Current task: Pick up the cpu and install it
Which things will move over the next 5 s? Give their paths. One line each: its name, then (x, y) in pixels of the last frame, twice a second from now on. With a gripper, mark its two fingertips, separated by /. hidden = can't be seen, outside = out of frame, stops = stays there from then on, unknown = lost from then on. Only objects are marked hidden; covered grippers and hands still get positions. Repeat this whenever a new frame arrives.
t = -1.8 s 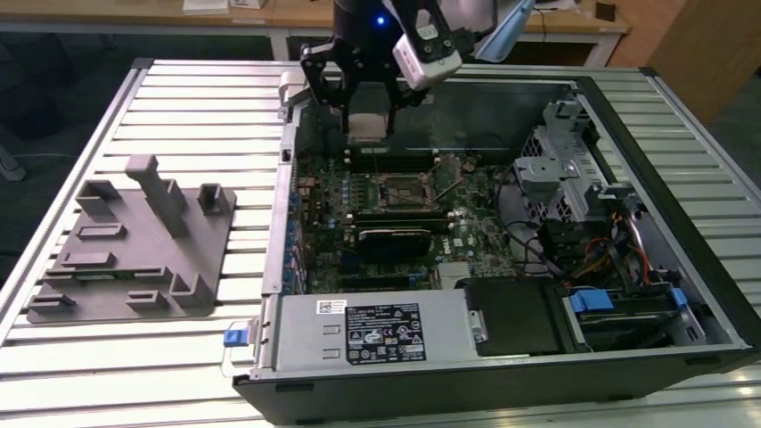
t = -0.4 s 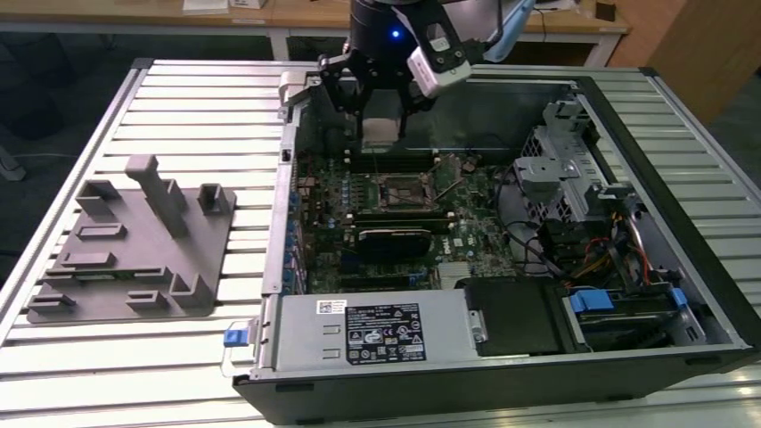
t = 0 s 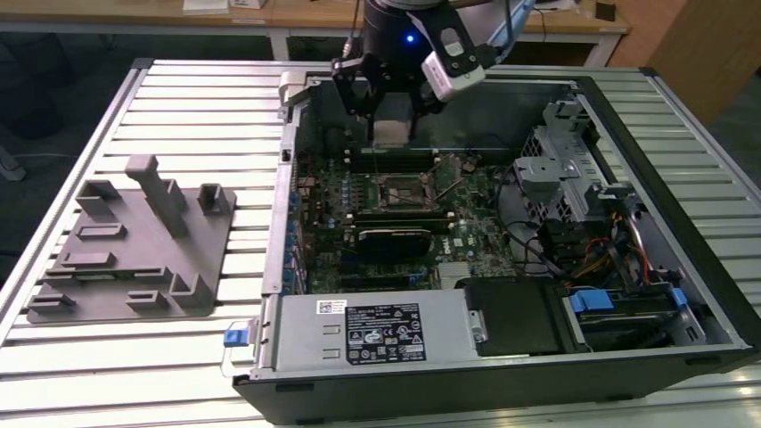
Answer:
silver square CPU: (391, 133) (403, 136) (409, 138) (410, 139) (411, 142) (413, 145) (414, 148) stops
gripper: (408, 135)/(373, 136) (420, 138)/(385, 139) (425, 140)/(391, 141) (425, 140)/(391, 141) (426, 143)/(392, 144) (428, 146)/(394, 148) (430, 148)/(396, 150) (430, 153)/(396, 155) stops

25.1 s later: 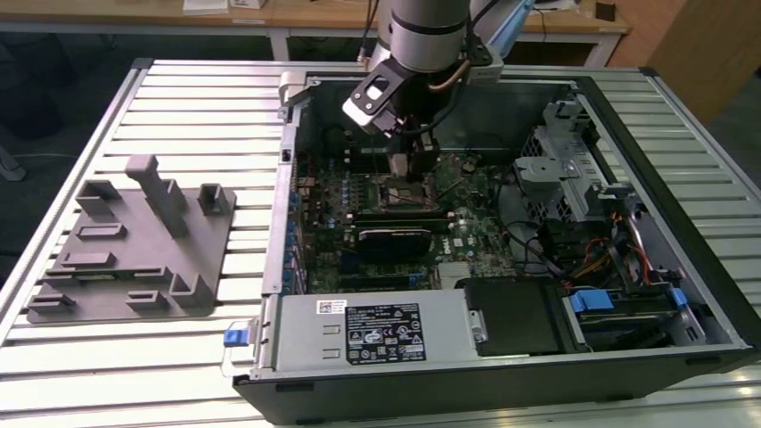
silver square CPU: (407, 164) (407, 166) (407, 167) (407, 168) (407, 170) (407, 171) (407, 173) (407, 174) (407, 177) stops

